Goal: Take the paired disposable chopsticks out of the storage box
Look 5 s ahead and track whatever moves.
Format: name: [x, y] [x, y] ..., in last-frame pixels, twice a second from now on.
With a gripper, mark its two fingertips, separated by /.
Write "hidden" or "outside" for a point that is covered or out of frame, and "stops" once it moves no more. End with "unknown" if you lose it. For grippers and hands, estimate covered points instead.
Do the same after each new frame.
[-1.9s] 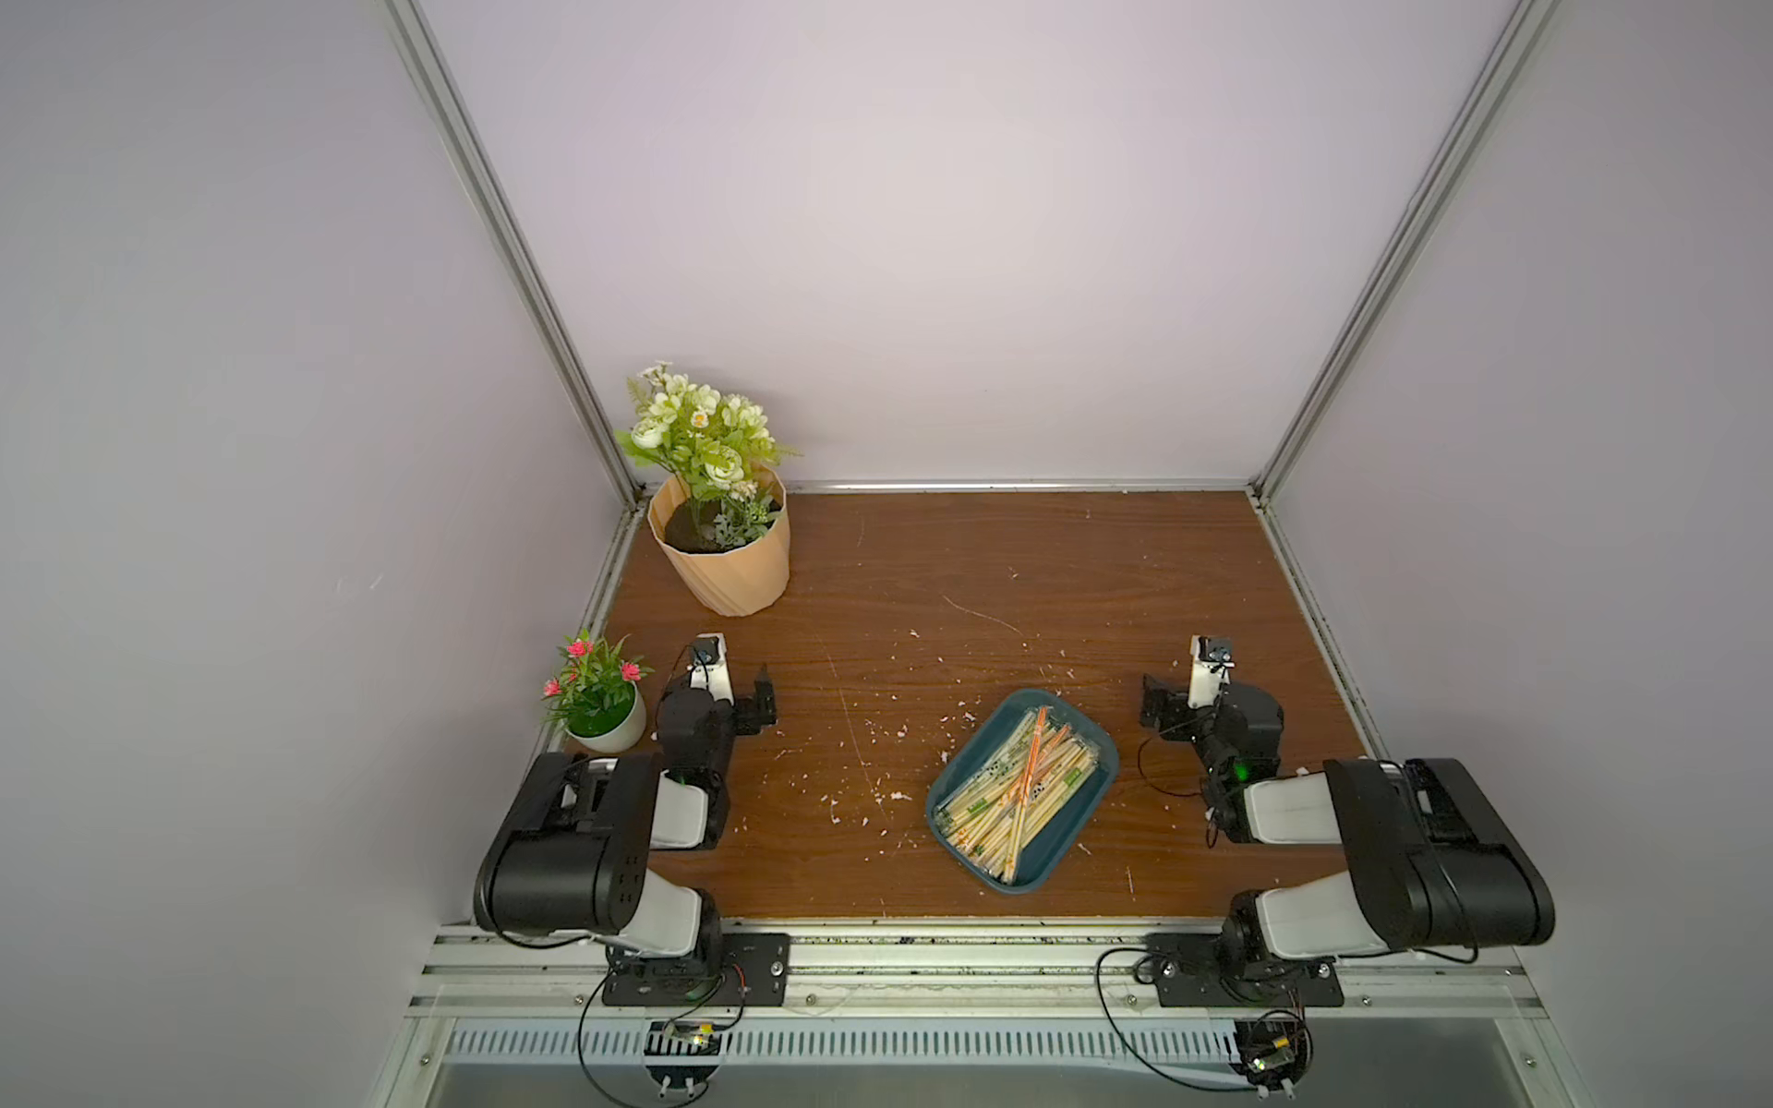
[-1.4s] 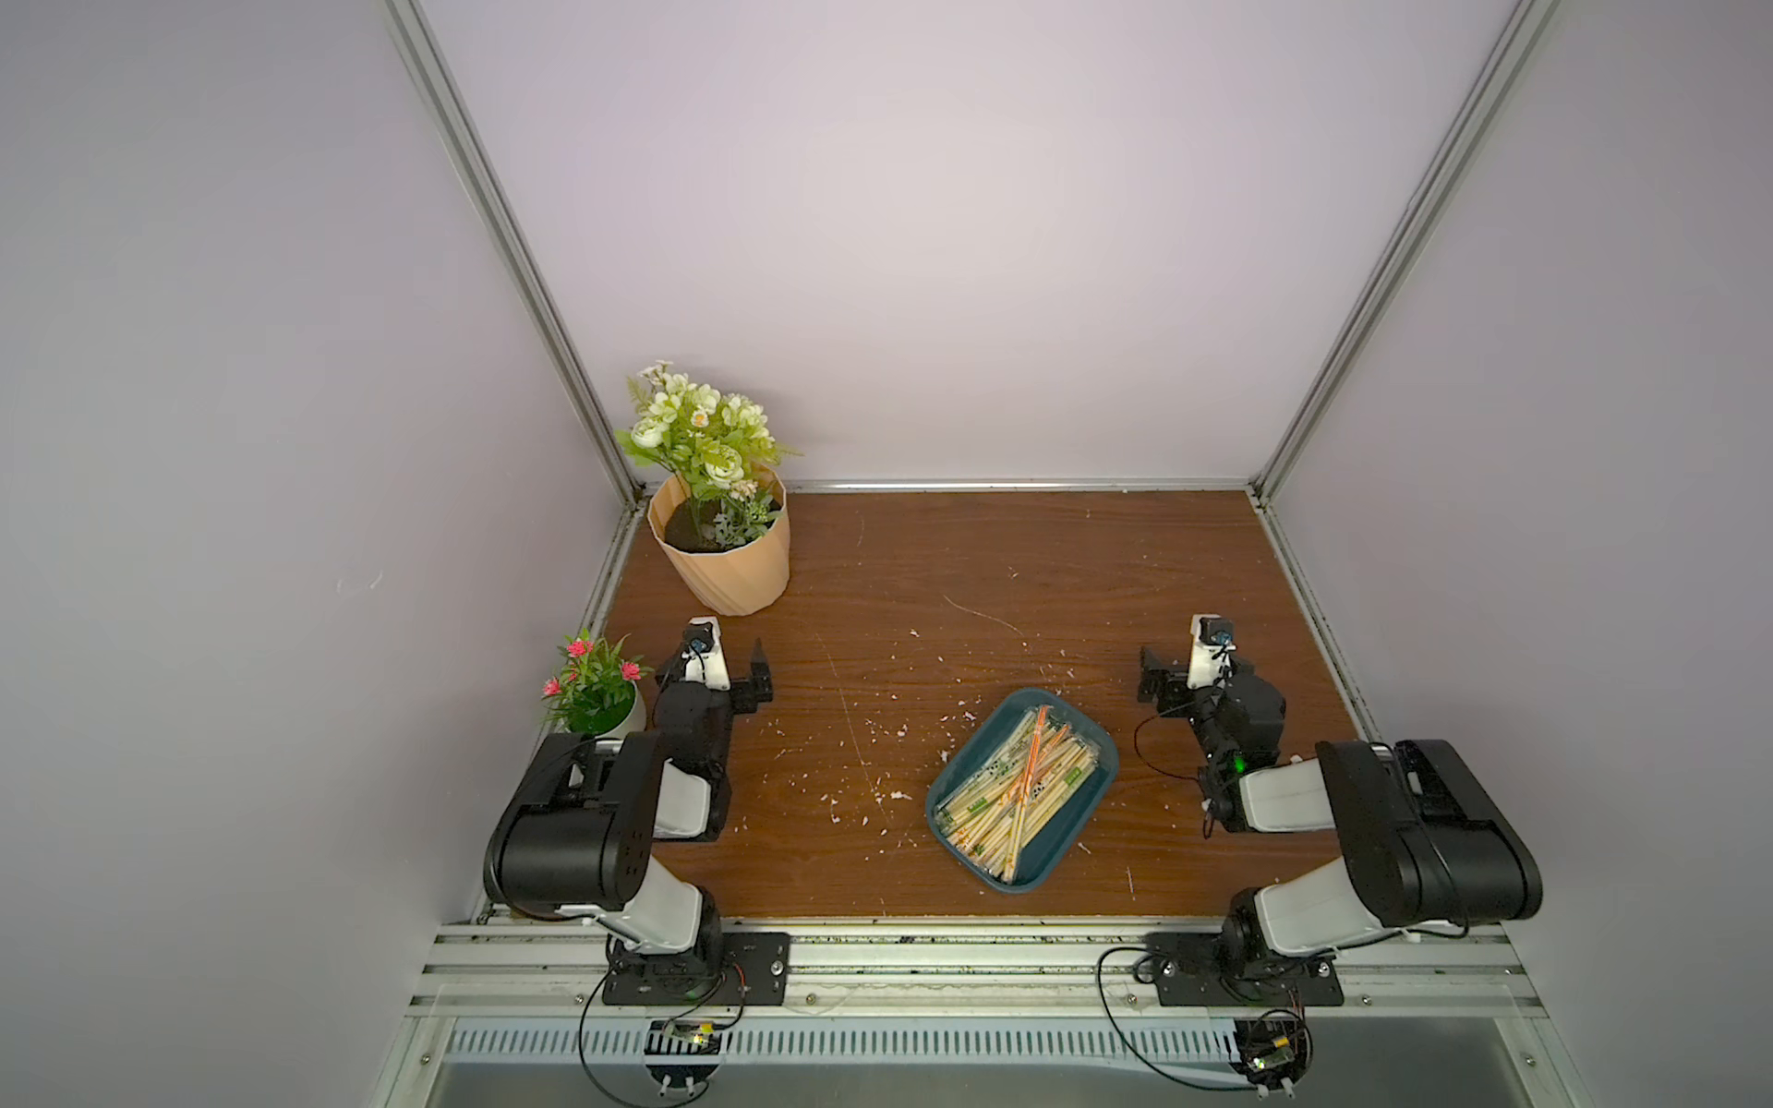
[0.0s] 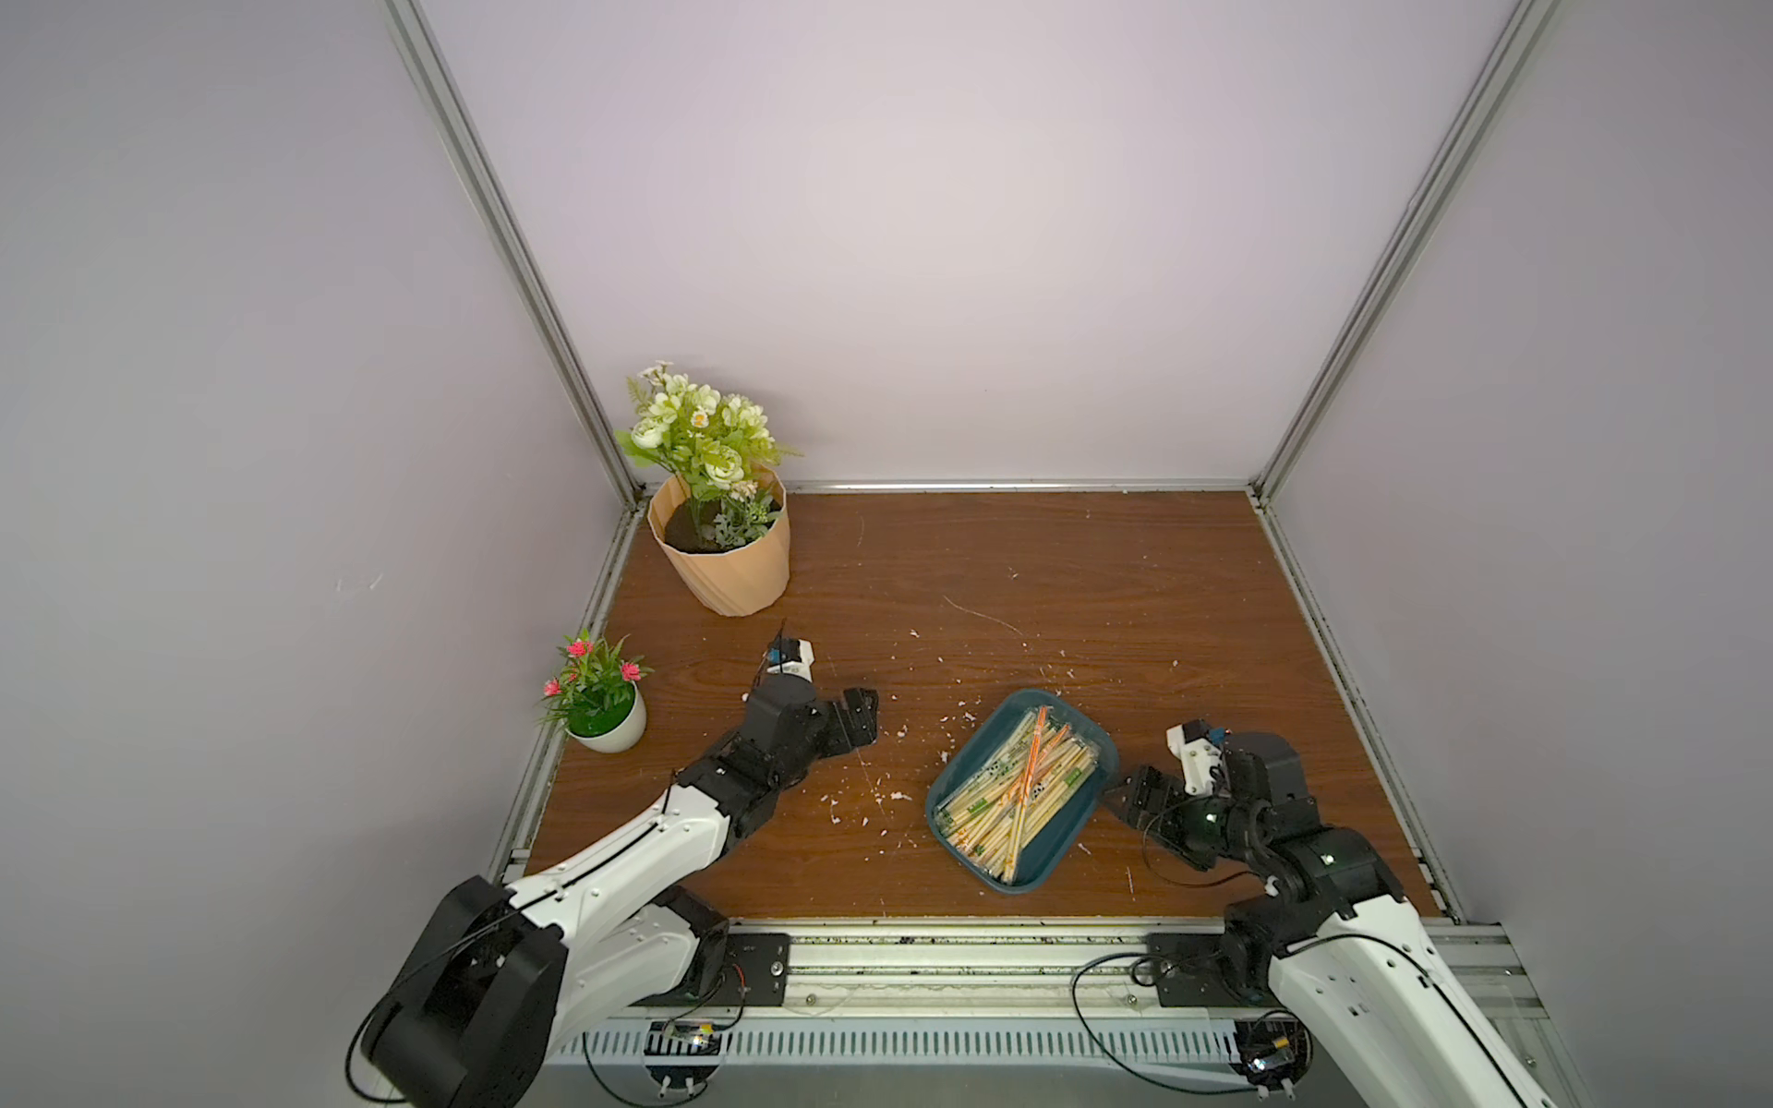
teal storage box: [1022, 789] [994, 768] [965, 746] [944, 728] [956, 724] stops
chopsticks in red-printed wrapper: [1025, 792] [993, 770] [962, 749] [939, 731] [955, 731] [961, 731] [961, 731] [971, 717] [987, 692] [1003, 668] [1056, 686]
chopsticks in red-printed wrapper: [1019, 792] [991, 770] [962, 749] [941, 731] [952, 729] stops
chopsticks in clear wrapper: [1022, 795] [995, 772] [967, 749] [947, 731] [957, 729] stops
chopsticks in clear wrapper: [1006, 784] [976, 767] [946, 750] [924, 736] stops
robot's left gripper: [825, 711]/[878, 694] [849, 705]/[898, 685] [854, 714]/[899, 691] [874, 706]/[916, 682] [861, 636]/[904, 612] [794, 645]/[849, 621] [787, 710]/[840, 680] [791, 707]/[842, 676] [796, 704]/[846, 674] [804, 695]/[854, 668] [810, 694]/[859, 668]
robot's right gripper: [1093, 791]/[1133, 820] [1034, 786]/[1073, 817] [952, 637]/[985, 669] [989, 679]/[1032, 700] [966, 669]/[1006, 668] [935, 689]/[955, 683] [926, 685]/[944, 678] [921, 682]/[933, 677] [931, 677]/[934, 676] [982, 612]/[985, 611] [1097, 651]/[1100, 650]

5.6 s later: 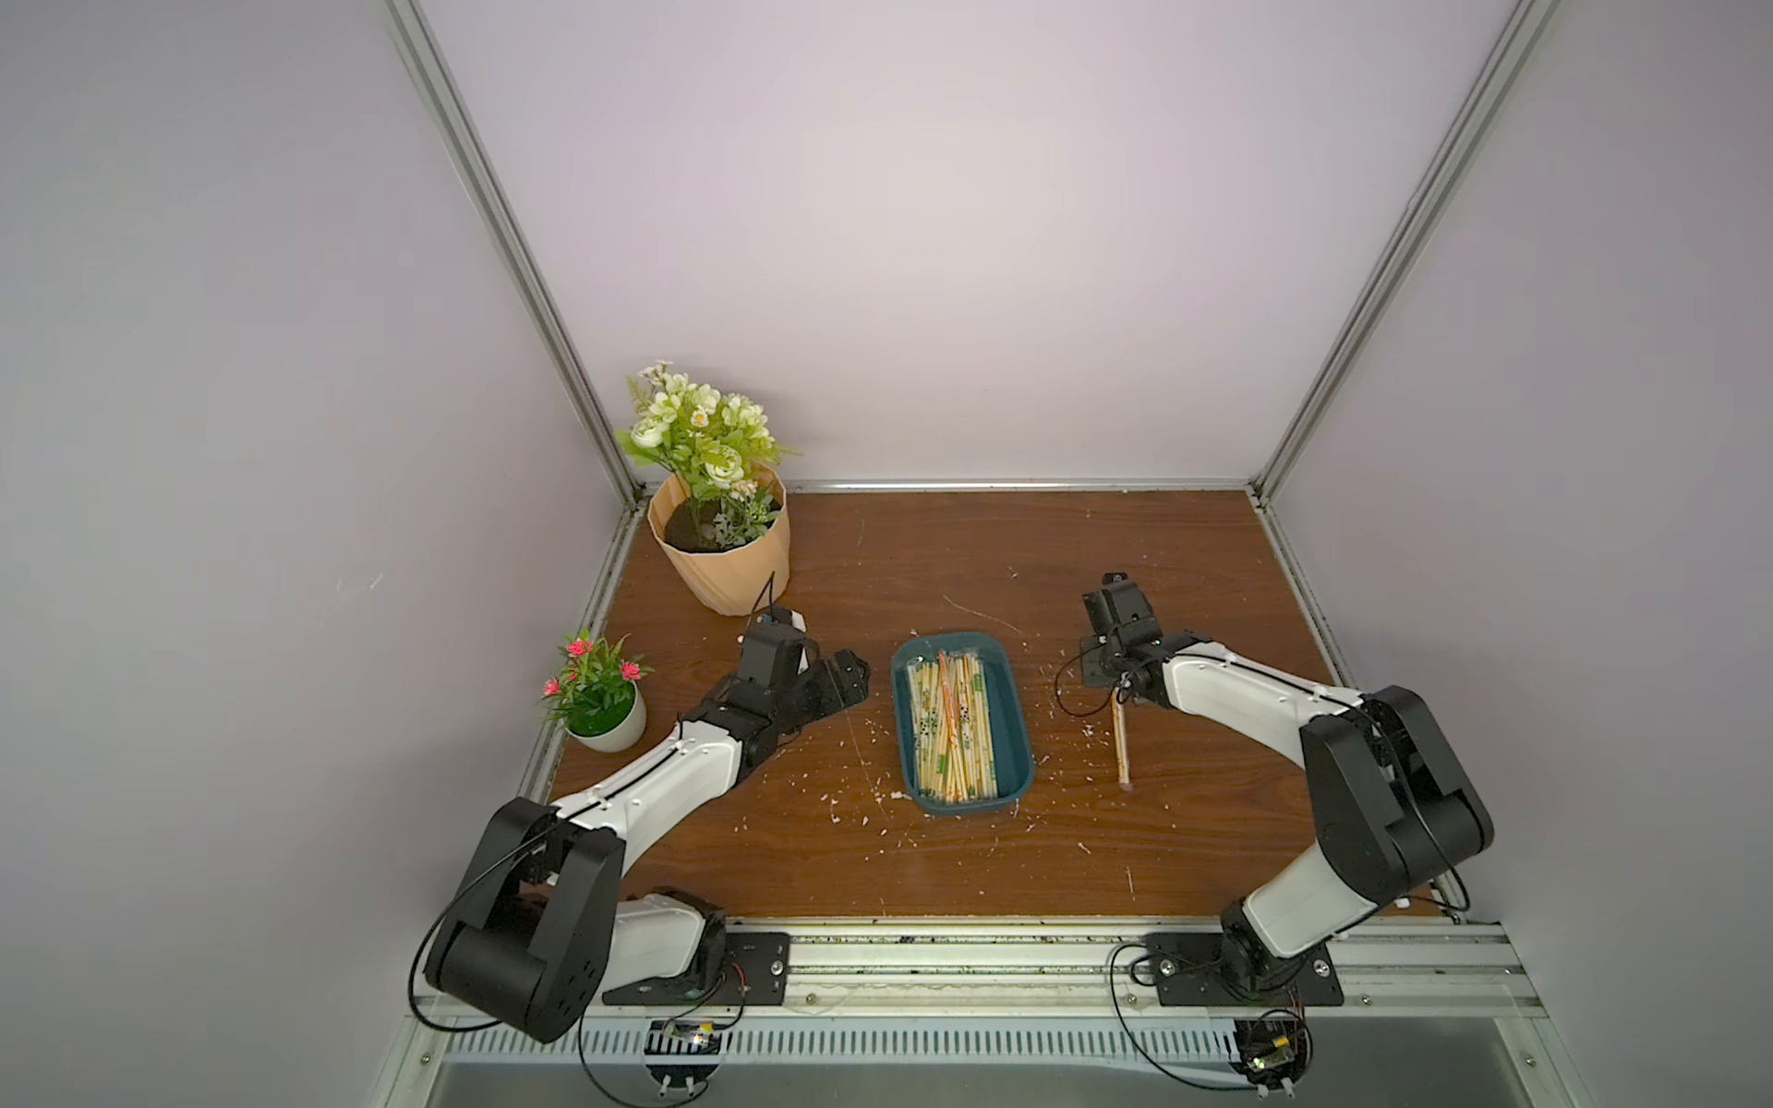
chopsticks in red-printed wrapper: [956, 729] [956, 729] [956, 729] [956, 729] [956, 729] [956, 729] [956, 720] [975, 673] [1082, 671] [1118, 718] [1114, 723]
robot's right gripper: [1103, 654]/[1120, 653] [1084, 646]/[1111, 646] [995, 662]/[1019, 661] [940, 697]/[961, 692] [936, 711]/[951, 707] [938, 709]/[946, 707] [946, 702]/[950, 700] [969, 653]/[973, 652] [1079, 650]/[1083, 650] [1107, 685]/[1112, 685] [1101, 689]/[1119, 689]

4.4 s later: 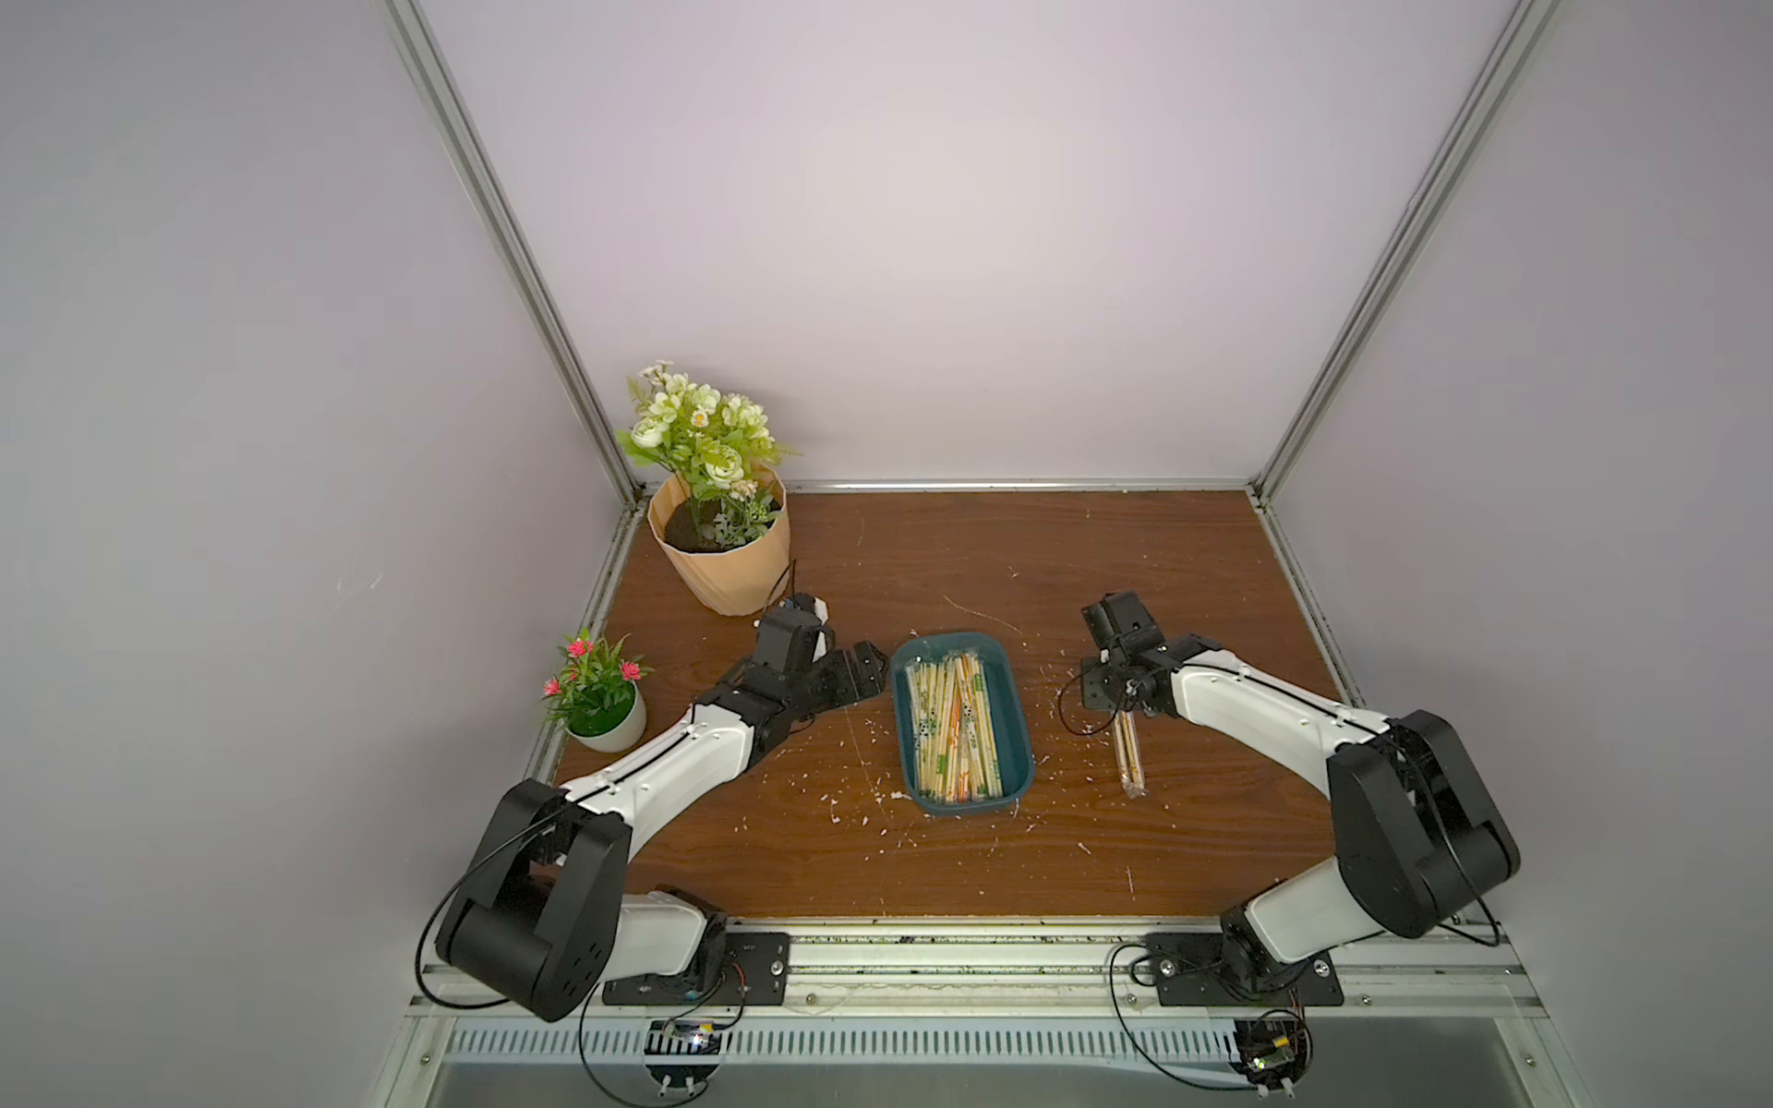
chopsticks in clear wrapper: [961, 729] [961, 729] [961, 729] [961, 729] [961, 729] [961, 729] [961, 729] [961, 729] [961, 722] [998, 679] [1062, 667]
robot's right gripper: [1106, 683]/[1110, 683] [1103, 690]/[1119, 690] [1076, 663]/[1095, 664] [995, 668]/[1013, 667] [962, 714]/[978, 710] [958, 722]/[972, 719] [953, 719]/[966, 715] [953, 718]/[965, 715] [957, 715]/[961, 714] [969, 677]/[973, 677] [1062, 648]/[1066, 648]

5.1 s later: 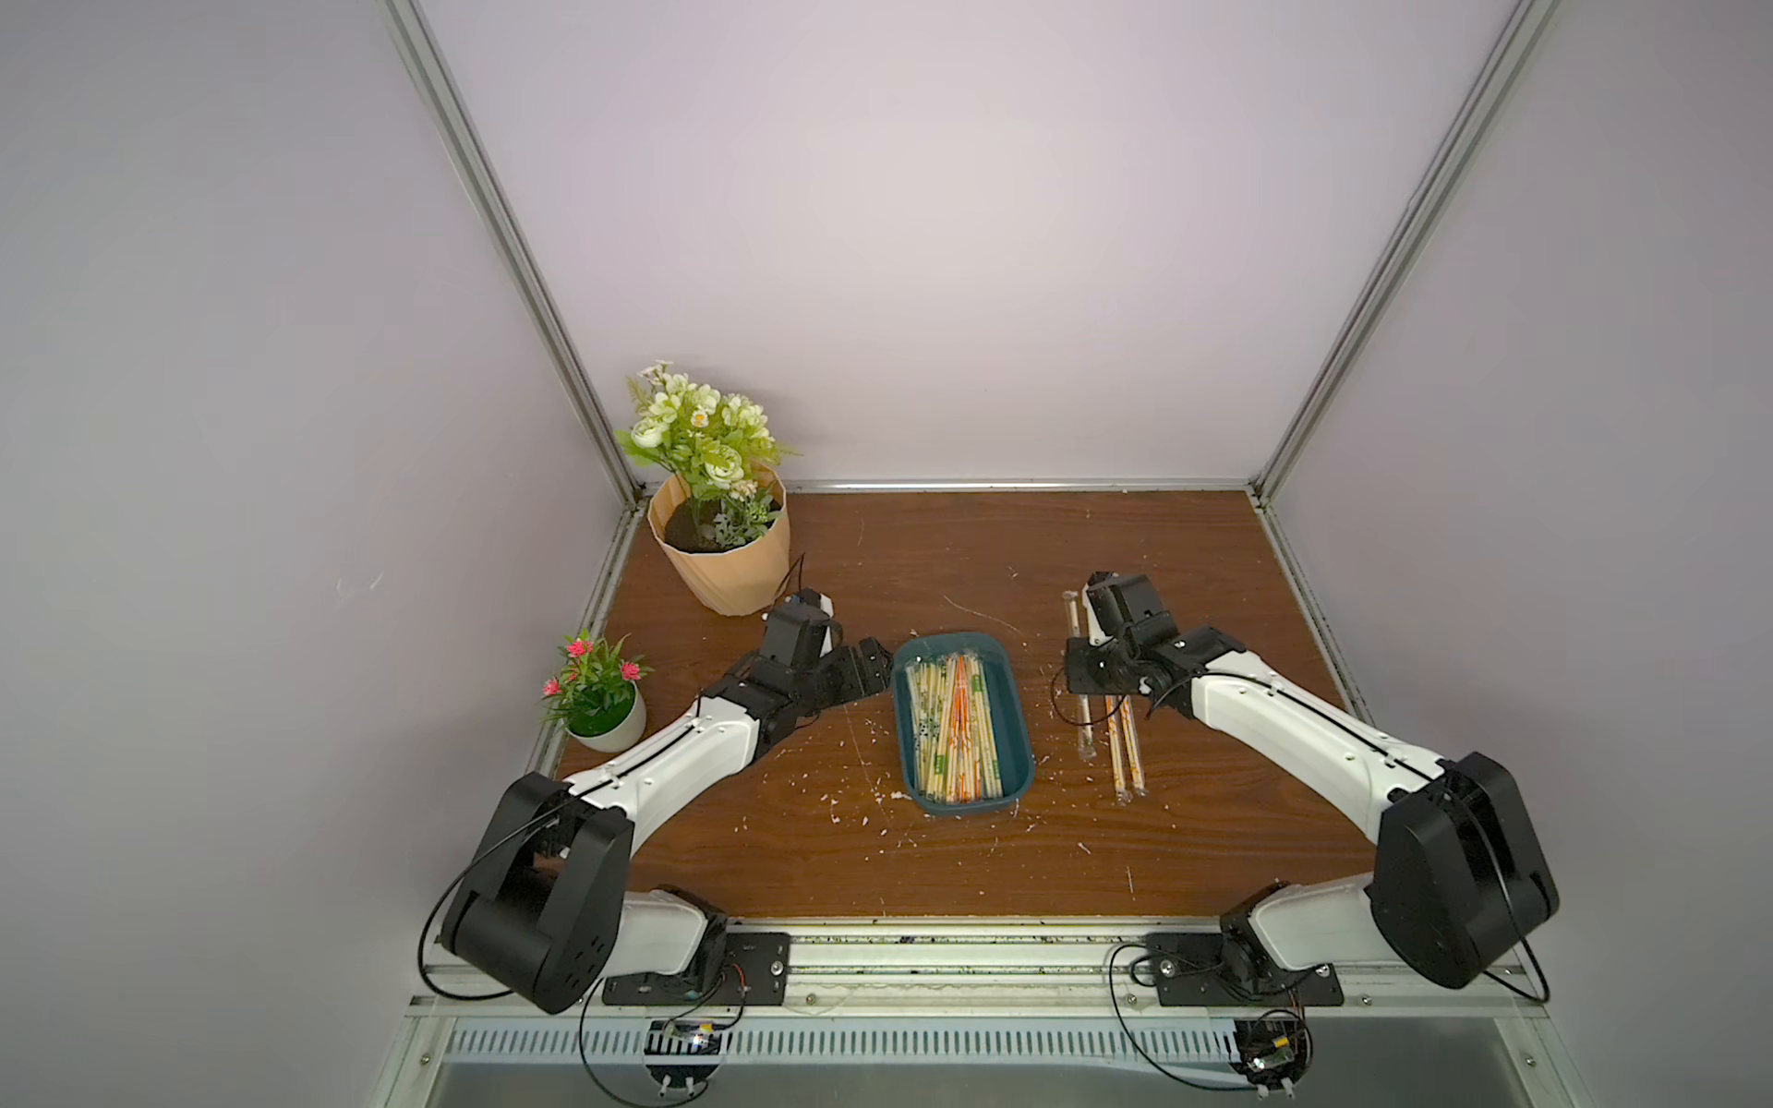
chopsticks in clear wrapper: [1080, 676] [1103, 720] stops
robot's right gripper: [1075, 664]/[1079, 664] [1095, 702]/[1099, 702] [1092, 701]/[1107, 701] [1062, 655]/[1078, 656] [981, 677]/[997, 676] [970, 707]/[985, 704] [967, 699]/[977, 697] [967, 694]/[978, 693] stops

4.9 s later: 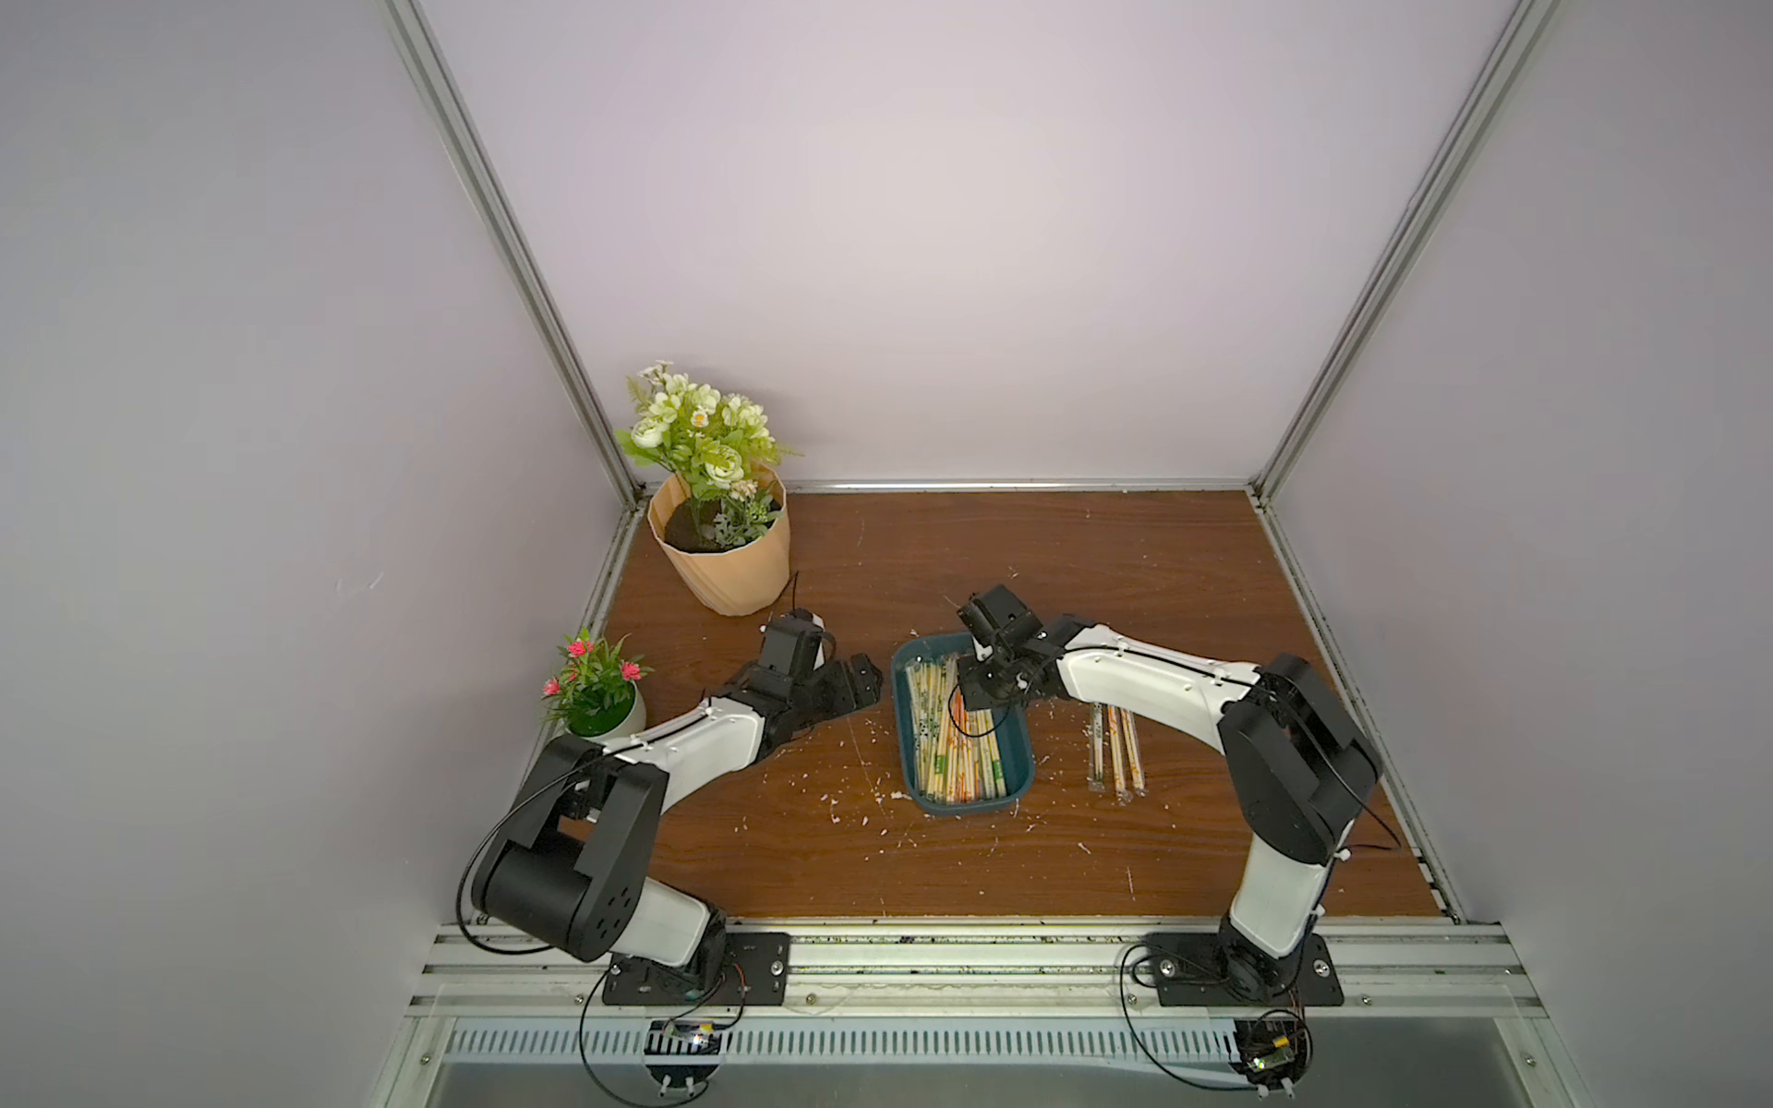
robot's right gripper: [974, 685]/[976, 685] [968, 686]/[982, 684] [966, 691]/[976, 689] [972, 684]/[973, 683] [963, 682]/[976, 679] [942, 692]/[955, 689] [930, 694]/[944, 692] [926, 701]/[938, 699] stops

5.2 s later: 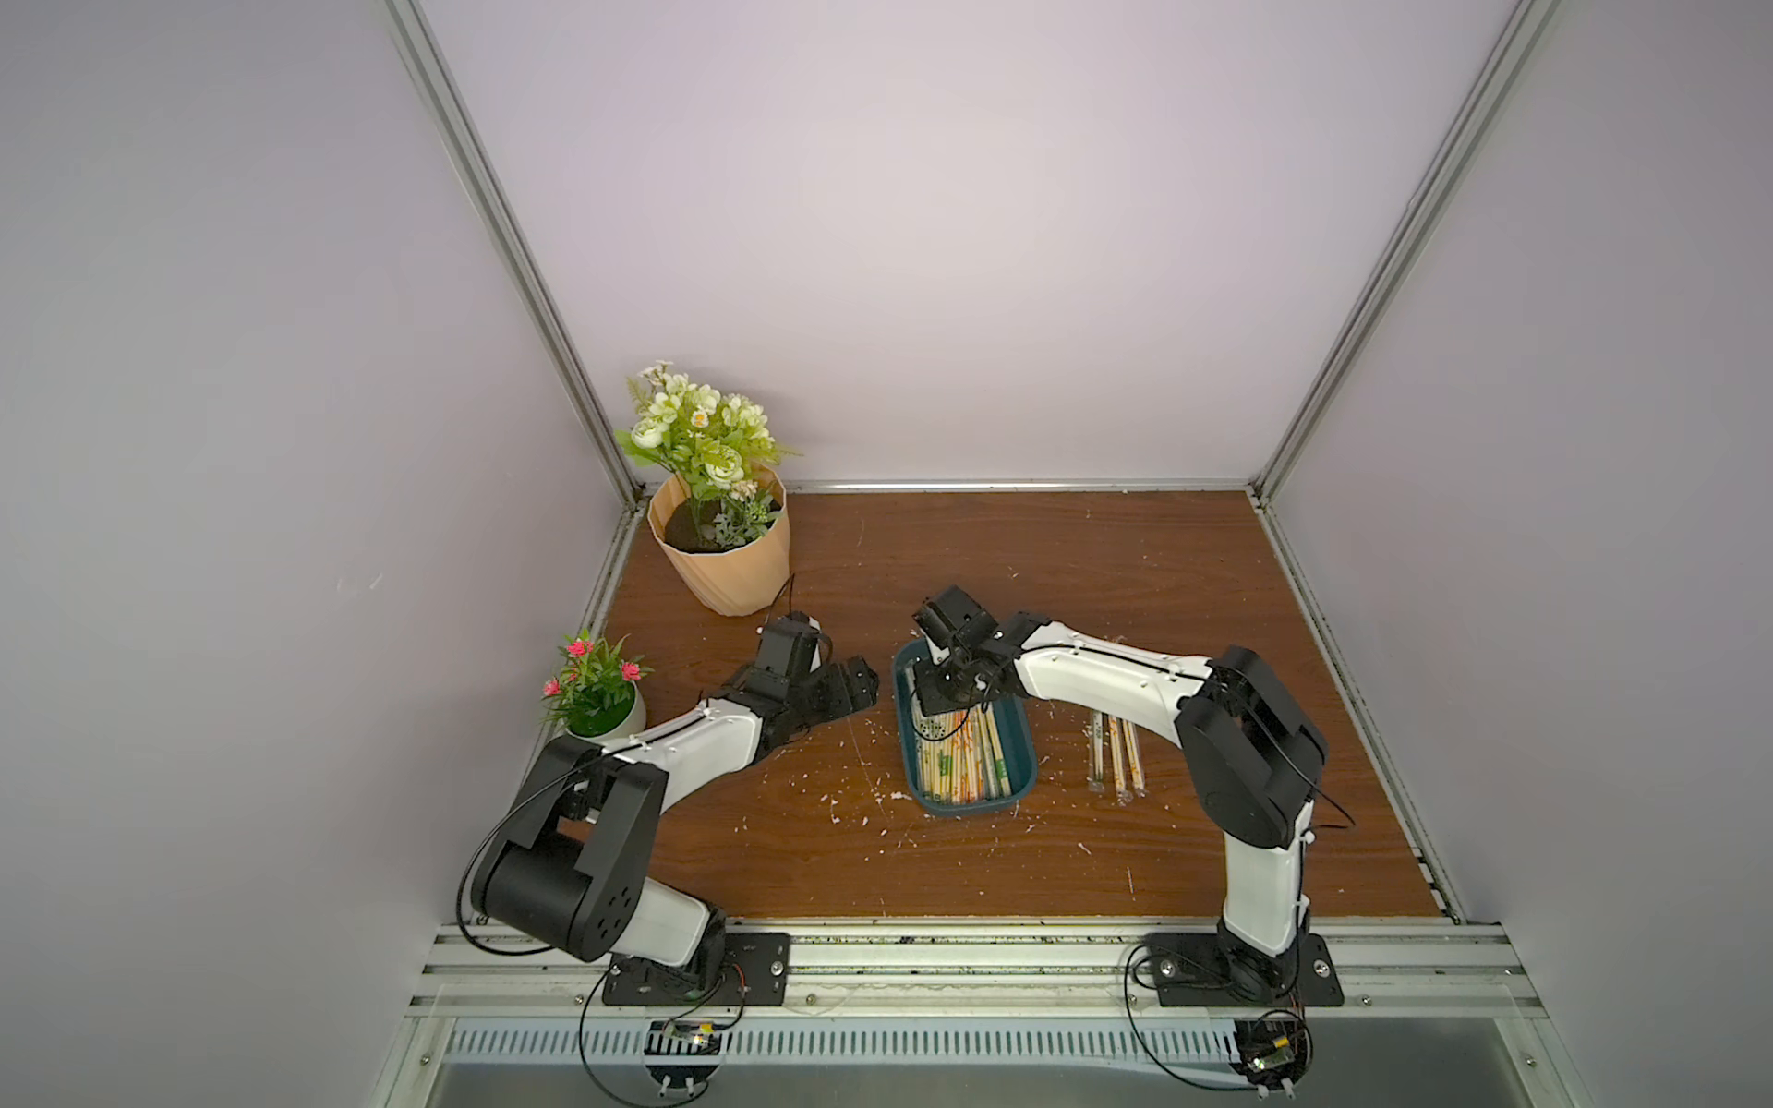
chopsticks in clear wrapper: [934, 729] [934, 729] [934, 729] [934, 729] [936, 729] [939, 729] [939, 731] [945, 726] [959, 715] stops
robot's right gripper: [927, 692]/[928, 692] [922, 684]/[939, 681] [941, 694]/[957, 691] [939, 701]/[952, 699] [941, 695]/[943, 695] [933, 692]/[950, 689] [934, 703]/[943, 701] [942, 696]/[946, 695] [961, 677]/[965, 677] [965, 669]/[981, 669] [956, 676]/[979, 675]

